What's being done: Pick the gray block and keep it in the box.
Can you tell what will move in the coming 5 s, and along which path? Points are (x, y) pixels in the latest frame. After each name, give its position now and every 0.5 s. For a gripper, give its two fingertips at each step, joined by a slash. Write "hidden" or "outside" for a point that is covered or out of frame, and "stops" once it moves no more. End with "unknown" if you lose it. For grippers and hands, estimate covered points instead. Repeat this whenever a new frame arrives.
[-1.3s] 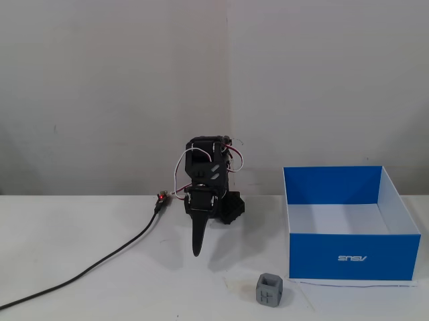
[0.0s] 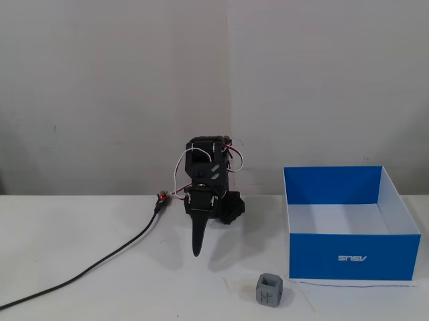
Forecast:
gripper: (200, 257)/(200, 257) (200, 257)/(200, 257) (204, 257)/(204, 257) (208, 255)/(208, 255) (216, 242)/(216, 242) (226, 245)/(226, 245) (221, 247)/(221, 247) (232, 248)/(232, 248) (245, 253)/(245, 253) (249, 264)/(249, 264) (249, 269)/(267, 273)

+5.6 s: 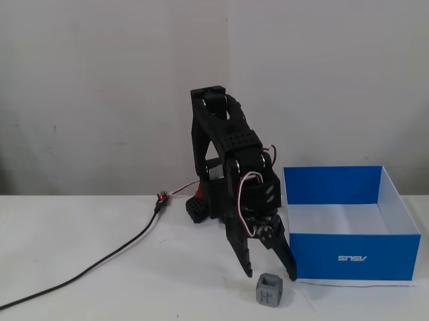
gray block: (269, 290) (267, 290) (265, 291) (267, 281) (275, 257) (290, 224) (318, 179) (326, 187) (338, 198) (341, 228) (334, 229)
gripper: (250, 275)/(285, 282) (252, 285)/(287, 294) (251, 288)/(278, 296) (250, 294)/(266, 299) (254, 279)/(269, 283) (279, 236)/(296, 236) (308, 192)/(325, 187) (315, 198)/(330, 194) (326, 203)/(341, 198) (326, 204)/(345, 198) (304, 210)/(304, 210)

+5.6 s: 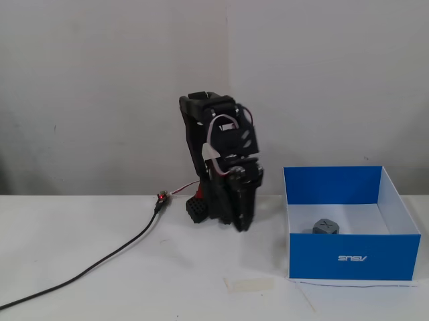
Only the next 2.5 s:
gripper: (245, 230)/(245, 230) (210, 240)/(210, 240) (198, 245)/(198, 245) (200, 256)/(200, 256) stops

